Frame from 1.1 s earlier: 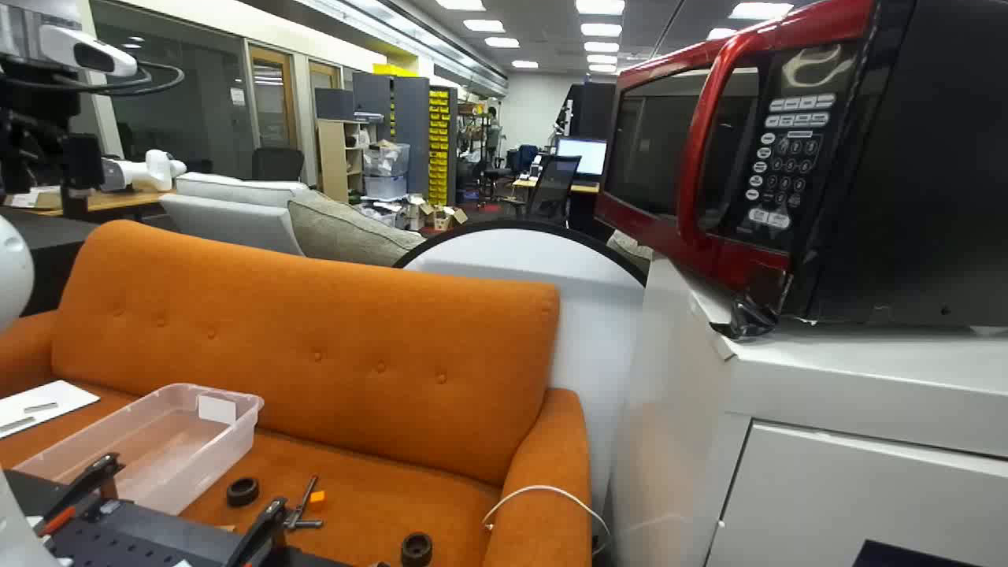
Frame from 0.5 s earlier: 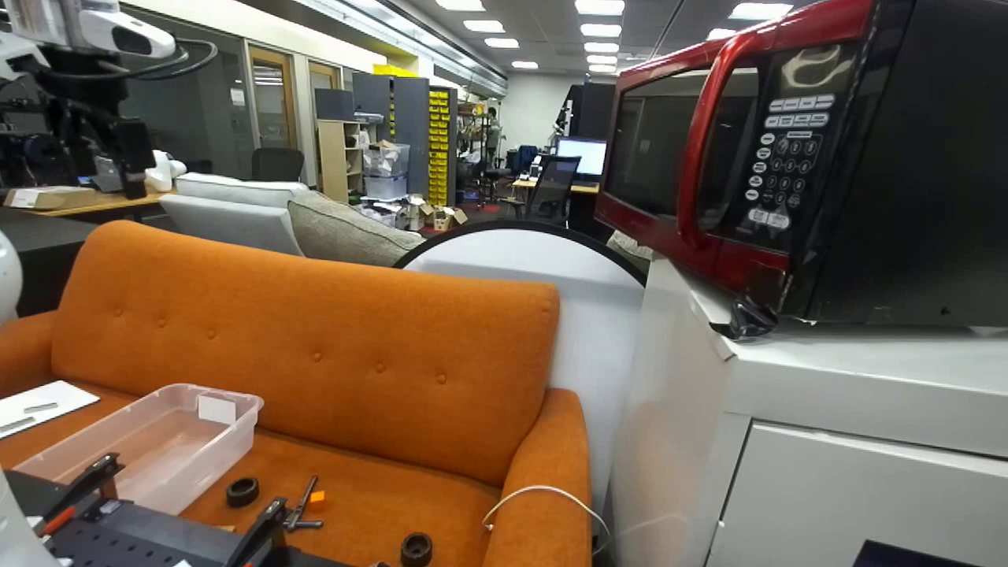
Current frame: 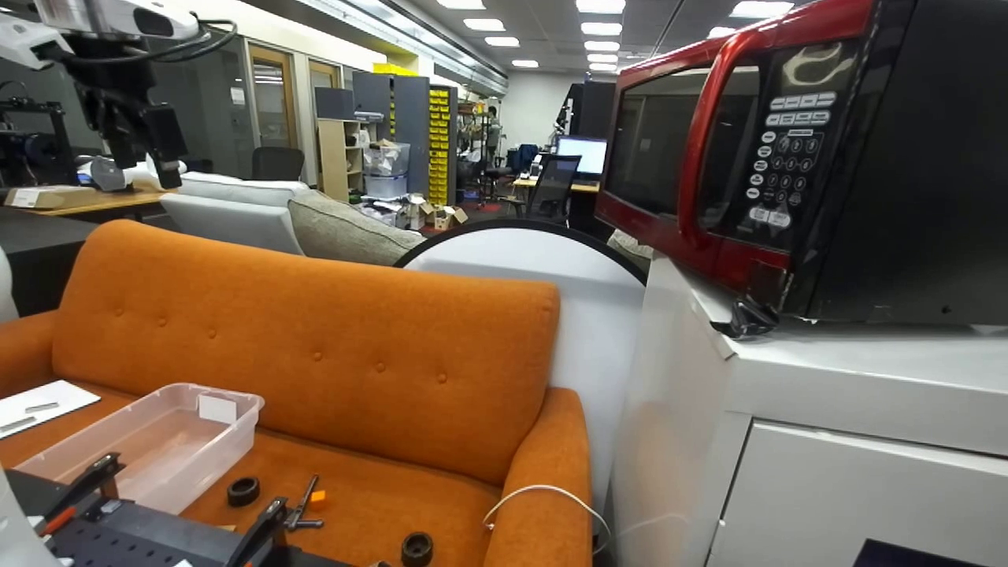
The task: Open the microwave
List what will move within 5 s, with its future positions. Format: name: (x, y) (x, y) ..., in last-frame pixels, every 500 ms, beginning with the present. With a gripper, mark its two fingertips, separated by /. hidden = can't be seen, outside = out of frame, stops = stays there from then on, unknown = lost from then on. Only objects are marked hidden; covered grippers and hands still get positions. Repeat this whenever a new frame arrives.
gripper: (176, 185)/(133, 168) (210, 179)/(175, 159) (347, 161)/(323, 140) (375, 151)/(353, 132) (421, 134)/(399, 119) (506, 90)/(484, 88) (505, 90)/(484, 88) (537, 81)/(512, 80) (620, 62)/(584, 64) (698, 69)/(660, 68) (695, 104)/(667, 94)

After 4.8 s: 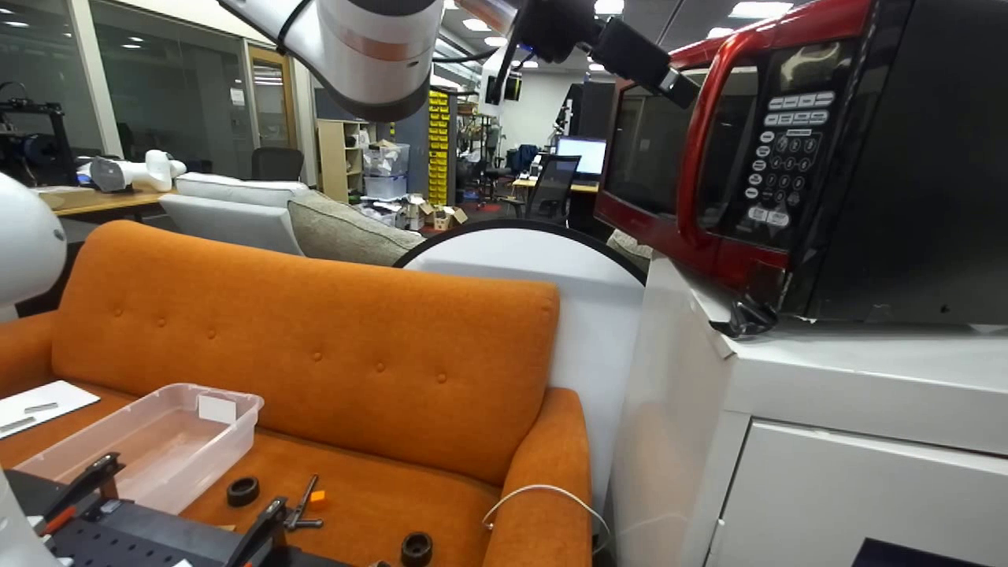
red microwave door: (673, 145) (673, 145) (673, 145) (672, 145) (672, 144) (670, 143) (659, 141) (631, 138) (598, 136) (588, 135) (587, 135)
gripper: (691, 93)/(660, 86) (705, 111)/(678, 100) (721, 119)/(705, 108) (715, 116)/(707, 111) (714, 116)/(705, 112) (710, 117)/(699, 112) (681, 117)/(669, 112) (625, 114)/(614, 108) (558, 125)/(548, 117) (530, 121)/(520, 113) (503, 94)/(485, 83)

